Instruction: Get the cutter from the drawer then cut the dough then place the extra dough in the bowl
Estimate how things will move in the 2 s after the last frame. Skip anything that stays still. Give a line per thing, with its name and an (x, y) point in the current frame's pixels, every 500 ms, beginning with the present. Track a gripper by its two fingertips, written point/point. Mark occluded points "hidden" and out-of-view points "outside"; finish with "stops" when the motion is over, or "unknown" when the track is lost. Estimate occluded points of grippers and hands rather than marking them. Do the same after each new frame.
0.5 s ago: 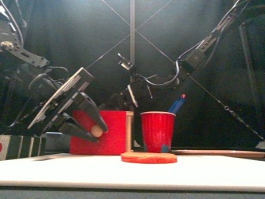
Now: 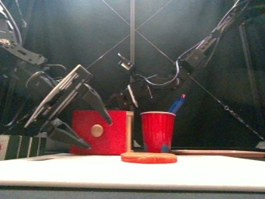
left gripper: (111, 124)/(90, 148) (96, 75)/(88, 97) (85, 45)/(86, 65) (81, 40)/(85, 59) (78, 37)/(84, 55)
right gripper: (97, 114)/(99, 116) (96, 107)/(98, 110) (97, 106)/(100, 108) (100, 112)/(107, 114) (102, 115)/(111, 118)

